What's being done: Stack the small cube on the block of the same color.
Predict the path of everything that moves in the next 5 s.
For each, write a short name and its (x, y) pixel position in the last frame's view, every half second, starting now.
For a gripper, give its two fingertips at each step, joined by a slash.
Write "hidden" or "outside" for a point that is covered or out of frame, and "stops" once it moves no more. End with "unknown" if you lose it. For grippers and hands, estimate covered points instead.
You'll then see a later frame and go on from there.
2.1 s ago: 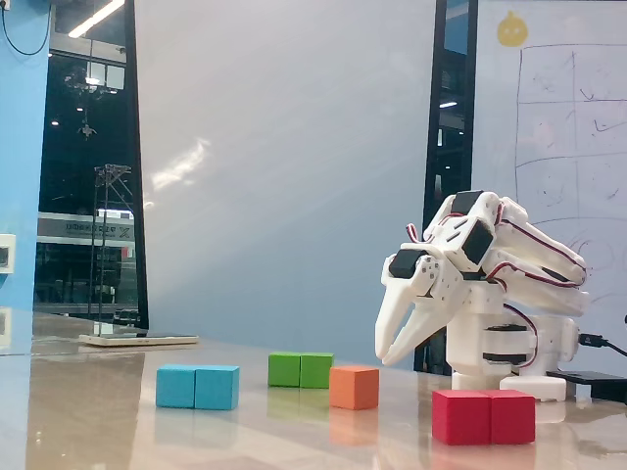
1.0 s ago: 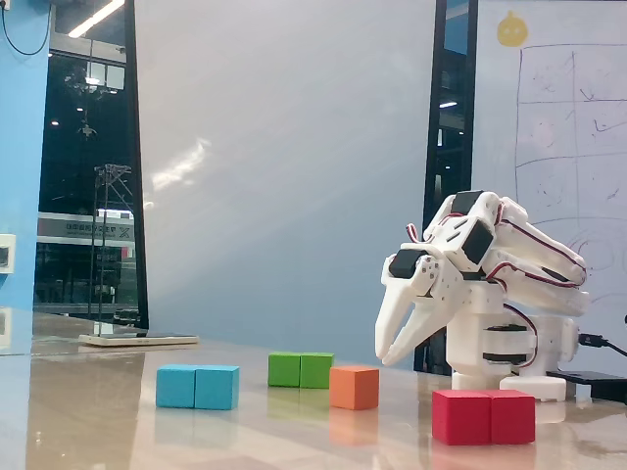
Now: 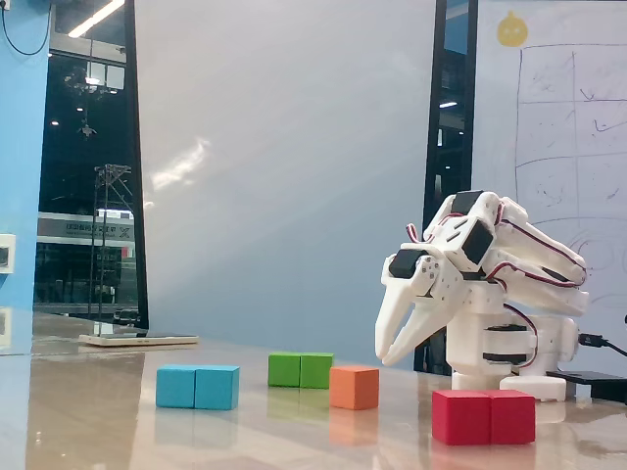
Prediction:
gripper: (383, 359)/(383, 359) (383, 359)/(383, 359) (383, 359)/(383, 359) (368, 302)/(368, 302) (309, 233)/(309, 233) (348, 269)/(348, 269) (329, 276)/(329, 276) (360, 281)/(360, 281) (324, 280)/(324, 280) (375, 283)/(375, 283) (301, 271)/(301, 271)

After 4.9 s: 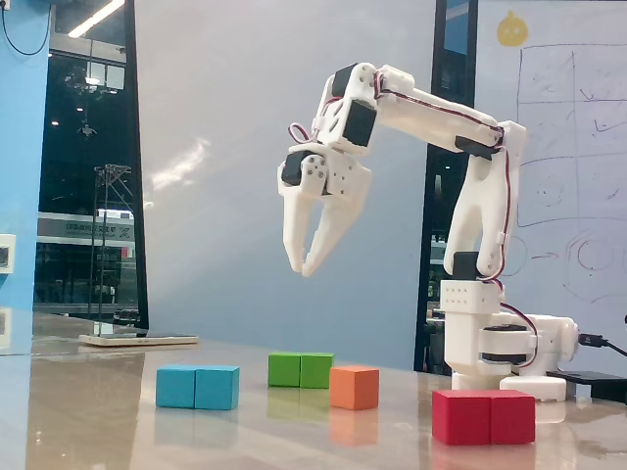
gripper: (300, 273)/(300, 273) (352, 282)/(352, 282) (378, 346)/(378, 346) (385, 354)/(385, 354) (382, 360)/(382, 360) stops

